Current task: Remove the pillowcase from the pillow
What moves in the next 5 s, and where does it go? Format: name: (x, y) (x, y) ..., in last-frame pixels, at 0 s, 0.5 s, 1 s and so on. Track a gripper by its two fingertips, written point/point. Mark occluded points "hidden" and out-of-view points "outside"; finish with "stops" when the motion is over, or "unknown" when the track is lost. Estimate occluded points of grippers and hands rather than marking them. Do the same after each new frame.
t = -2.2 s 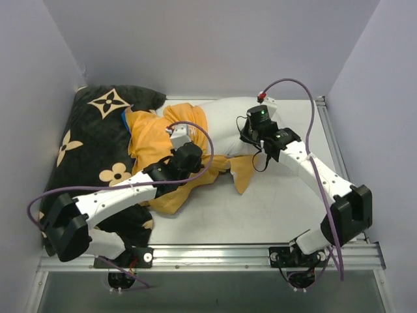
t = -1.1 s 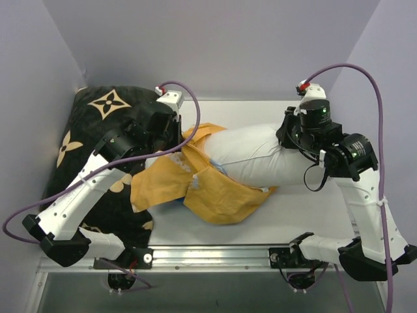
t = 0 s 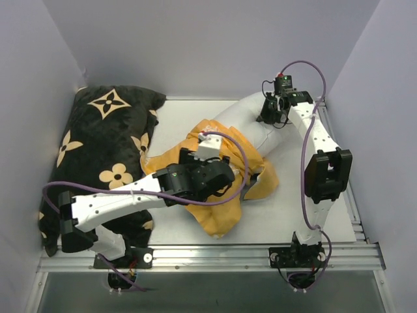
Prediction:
white pillow: (233, 150) (233, 150) (232, 150) (231, 150) (226, 151) (234, 145) (244, 137) (242, 140) (241, 146) (231, 160) (231, 160)
orange pillowcase: (212, 173) (212, 175) (211, 174) (210, 174) (202, 172) (204, 160) (204, 145) (182, 140) (179, 148) (188, 170) (188, 170)
robot's left gripper: (190, 167)/(217, 172) (187, 193)/(211, 194) (208, 201)/(230, 204) (214, 212)/(215, 212) (189, 204)/(189, 204) (181, 202)/(181, 202) (134, 151)/(134, 151) (74, 126)/(74, 126) (87, 113)/(87, 113) (154, 139)/(176, 140) (181, 150)/(204, 159)
robot's right gripper: (257, 120)/(257, 121) (259, 122)/(259, 123) (259, 123)/(260, 123) (260, 124)/(260, 124) (238, 137)/(260, 138) (232, 151)/(232, 151) (276, 121)/(277, 121) (274, 125)/(275, 125) (274, 132)/(274, 133) (255, 150)/(256, 150) (255, 149)/(256, 150)

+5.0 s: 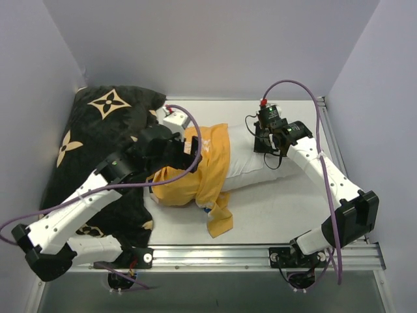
white pillow: (231, 160) (236, 156) (242, 152) (246, 157) (233, 175) (236, 182) (245, 170) (265, 158) (275, 149) (286, 152) (288, 159)
orange pillowcase: (189, 170) (181, 172) (174, 176) (181, 178) (176, 179) (178, 179) (179, 174) (181, 172) (189, 171) stops
robot's left gripper: (178, 149)/(202, 157) (185, 156)/(186, 156) (127, 154)/(127, 154) (142, 158)/(142, 158) (156, 159)/(156, 159) (158, 156)/(158, 156) (159, 150)/(159, 150) (167, 148)/(167, 148) (178, 159)/(178, 159) (182, 172)/(182, 172) (171, 162)/(185, 161)
robot's right gripper: (255, 149)/(256, 150) (257, 146)/(258, 146) (269, 140)/(270, 140) (273, 138)/(274, 138) (215, 176)/(233, 158) (204, 195)/(213, 178) (227, 147)/(227, 147) (264, 129)/(265, 129) (274, 119)/(274, 119) (278, 115)/(278, 115) (262, 125)/(262, 125)

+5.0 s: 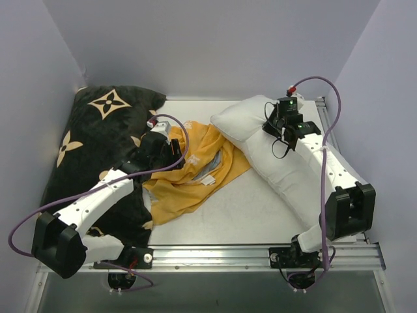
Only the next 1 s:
robot's left gripper: (171, 162)/(185, 161) (168, 154)/(187, 154) (168, 151)/(187, 153)
robot's right gripper: (263, 126)/(264, 126) (249, 118)/(268, 127) (262, 153)/(283, 159)

